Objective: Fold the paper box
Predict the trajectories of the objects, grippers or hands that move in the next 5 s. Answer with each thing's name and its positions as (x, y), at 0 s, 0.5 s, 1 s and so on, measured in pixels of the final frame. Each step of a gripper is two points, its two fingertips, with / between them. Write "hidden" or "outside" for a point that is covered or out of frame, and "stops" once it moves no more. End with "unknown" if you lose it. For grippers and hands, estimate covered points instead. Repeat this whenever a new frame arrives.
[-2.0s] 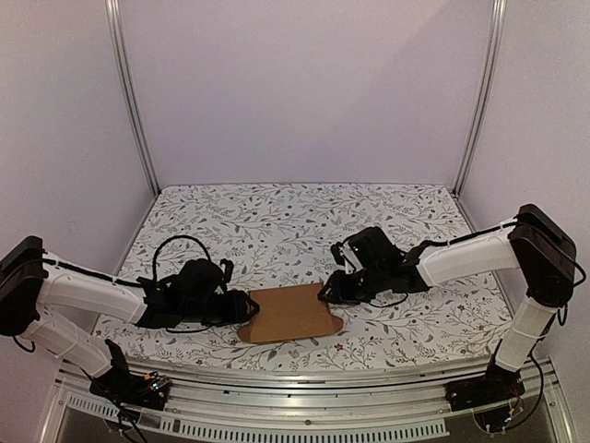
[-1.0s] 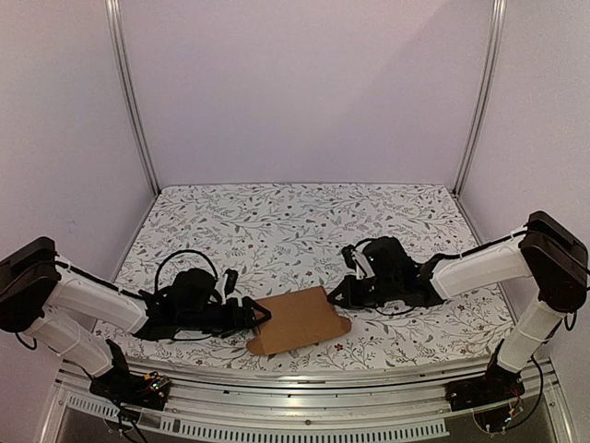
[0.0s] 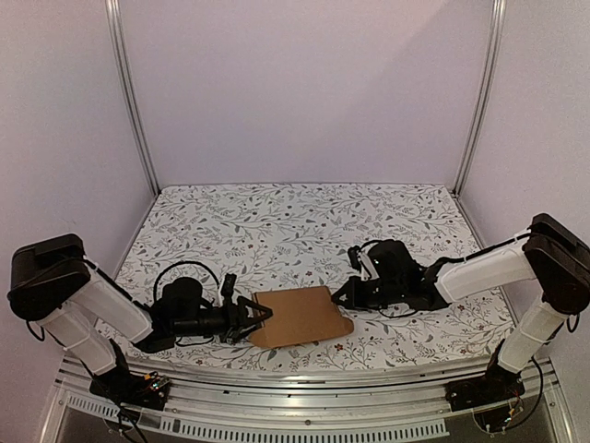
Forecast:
brown cardboard box: (299, 317) (299, 318) (296, 310) (291, 294) (271, 290) (261, 302) (259, 307) (256, 311) (256, 310) (256, 308) (270, 307)
robot's left gripper: (263, 322)/(271, 311) (264, 320)/(270, 311) (264, 311)/(269, 301) (256, 299)/(258, 288) (232, 288)/(228, 277) (227, 298)/(221, 289) (223, 299)/(215, 291) (222, 302)/(214, 294) (222, 301)/(214, 293) (223, 303)/(213, 295) (207, 277)/(201, 272)
robot's right gripper: (334, 299)/(334, 299) (336, 300)/(340, 301) (344, 281)/(357, 277) (353, 275)/(373, 248) (358, 316)/(362, 258) (351, 313)/(346, 261) (326, 322)/(309, 293) (314, 321)/(297, 296) (307, 318)/(294, 302) (305, 315)/(297, 302) (316, 320)/(312, 301)

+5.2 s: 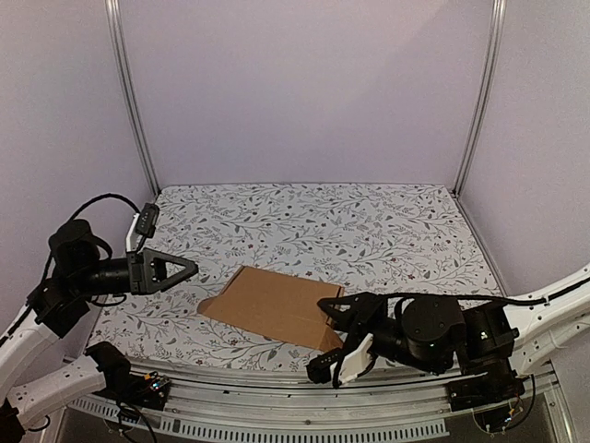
brown cardboard box: (277, 307) (294, 303) (297, 325) (293, 330) (292, 328) stops
robot's left gripper: (198, 269)/(195, 266) (203, 277)/(208, 275) (220, 292)/(238, 296) (229, 301)/(244, 306) (239, 304)/(243, 305) (245, 305)/(245, 305) (248, 301)/(248, 301) stops
robot's right gripper: (322, 325)/(319, 304) (332, 329)/(334, 304) (332, 345)/(333, 327) (327, 349)/(328, 332) (326, 348)/(327, 331) (320, 349)/(324, 331) stops

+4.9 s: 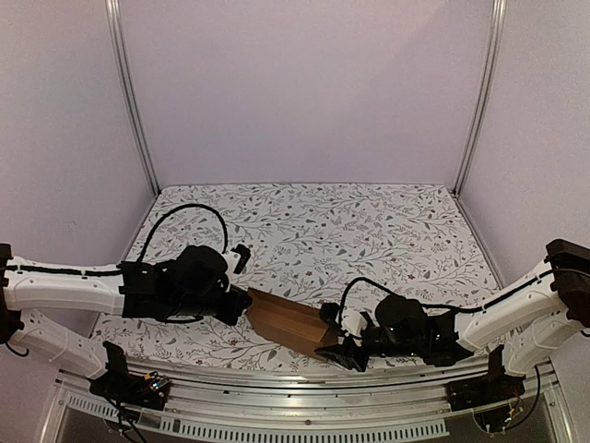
brown cardboard box: (291, 324) (291, 325) (291, 325) (293, 326) (298, 329) (302, 329) (309, 326) stops
robot's left gripper: (250, 303)/(250, 303) (250, 304)/(251, 304) (250, 303)/(250, 303) (252, 305)/(252, 305) (256, 314)/(256, 314) (260, 313)/(260, 313) (266, 314)/(266, 314) stops
robot's right gripper: (317, 348)/(324, 330) (317, 349)/(325, 331) (317, 349)/(325, 331) (318, 349)/(326, 331) (321, 344)/(336, 318) (326, 335)/(348, 300) (360, 314)/(385, 290) (371, 318)/(387, 305) (361, 317)/(373, 306) (363, 316)/(373, 307) (362, 319)/(367, 314)

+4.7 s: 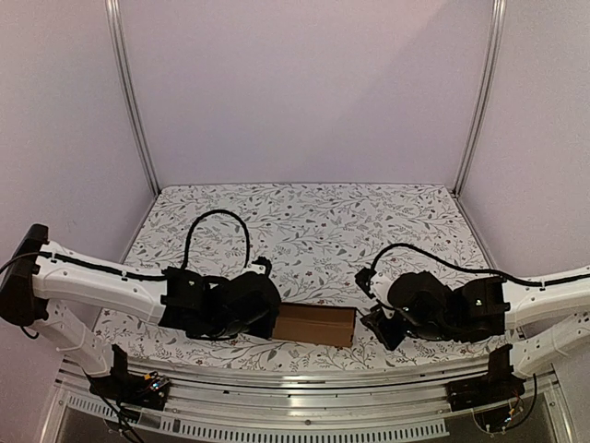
brown cardboard box: (312, 325) (312, 325) (314, 323) (316, 321) (317, 320) (318, 320) (319, 320) (319, 320) (321, 319) (323, 316) (327, 319)
robot's right gripper: (363, 320)/(371, 312) (363, 317)/(363, 317) (362, 314)/(362, 314) (358, 311)/(358, 311) (358, 309)/(358, 309) (357, 310)/(357, 310) (360, 311)/(360, 311) (359, 310)/(359, 310) (361, 307)/(361, 307) (359, 301)/(359, 301) (368, 308)/(368, 308)

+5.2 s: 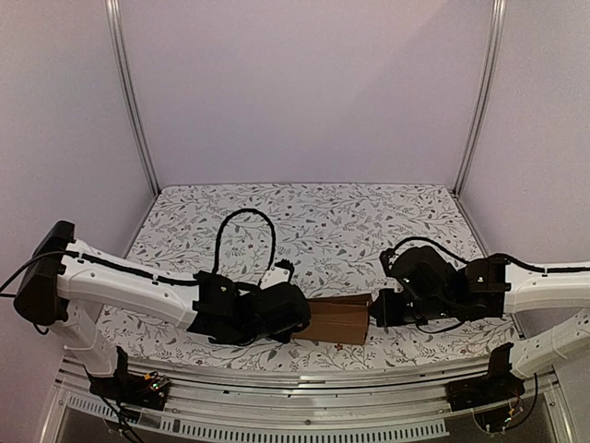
robot's left gripper: (282, 316)/(282, 316) (284, 316)/(284, 316) (284, 316)/(284, 316) (284, 316)/(285, 316) (284, 316)/(284, 316) (281, 315)/(287, 317) (266, 319)/(288, 327) (265, 320)/(288, 330) (267, 313)/(290, 323) (276, 307)/(299, 318) (282, 299)/(294, 304)
robot's right gripper: (370, 310)/(370, 310) (371, 315)/(371, 315) (367, 316)/(376, 316) (368, 282)/(381, 280) (362, 291)/(362, 291) (364, 304)/(364, 304) (352, 285)/(352, 285) (320, 284)/(320, 284) (321, 296)/(321, 296) (327, 285)/(327, 285) (329, 283)/(329, 283)

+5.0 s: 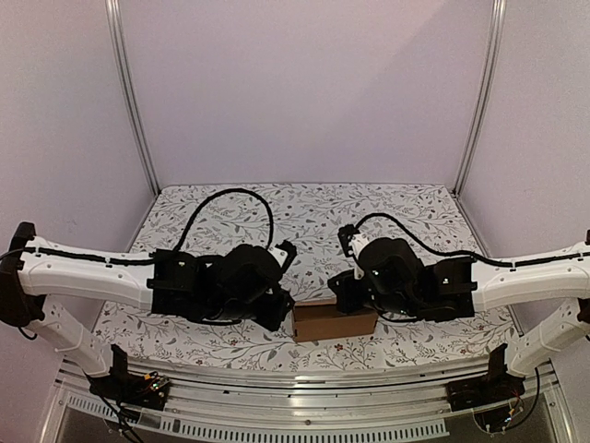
robot's left gripper: (283, 299)/(292, 303) (303, 292)/(303, 292) (304, 310)/(304, 310) (301, 311)/(301, 312) (302, 312)/(302, 312) (301, 312)/(302, 312) (300, 313)/(300, 313) (292, 301)/(292, 301) (292, 312)/(292, 312) (288, 292)/(288, 293) (285, 267)/(285, 267)
robot's right gripper: (329, 283)/(329, 283) (333, 300)/(333, 300) (330, 302)/(330, 302) (355, 269)/(355, 269) (372, 299)/(372, 299) (366, 280)/(366, 280) (361, 301)/(361, 301) (360, 301)/(360, 301) (361, 301)/(361, 301) (365, 297)/(365, 297) (358, 324)/(358, 324)

